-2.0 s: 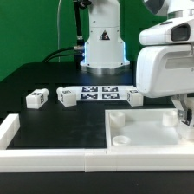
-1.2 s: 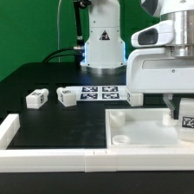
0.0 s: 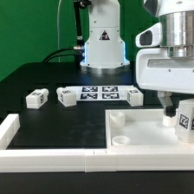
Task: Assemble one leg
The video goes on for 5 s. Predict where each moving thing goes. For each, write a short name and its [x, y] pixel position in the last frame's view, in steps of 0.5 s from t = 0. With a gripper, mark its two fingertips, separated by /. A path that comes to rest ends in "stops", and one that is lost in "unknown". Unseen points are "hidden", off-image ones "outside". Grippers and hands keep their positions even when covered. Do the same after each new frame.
gripper: [176, 117]/outside [169, 118]/outside [172, 120]/outside [181, 119]/outside [180, 118]/outside [183, 117]/outside [184, 116]/outside [175, 113]/outside [168, 118]/outside [172, 118]/outside [178, 118]/outside

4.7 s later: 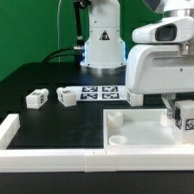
gripper: [176, 118]/outside [178, 117]/outside [181, 117]/outside [188, 115]/outside [181, 113]/outside [174, 115]/outside [169, 118]/outside [179, 117]/outside [181, 117]/outside [185, 115]/outside [183, 114]/outside

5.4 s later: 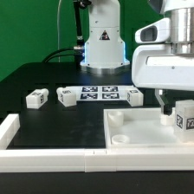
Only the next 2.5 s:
white table leg with tags: [186, 121] [185, 121] [184, 122] [178, 122] [170, 122] [162, 121]
white square tabletop: [148, 130] [148, 130] [147, 129] [143, 128] [138, 127] [133, 127]
gripper: [172, 114]/outside [168, 116]/outside [175, 116]/outside [177, 116]/outside [158, 115]/[174, 118] [148, 113]/[174, 120]

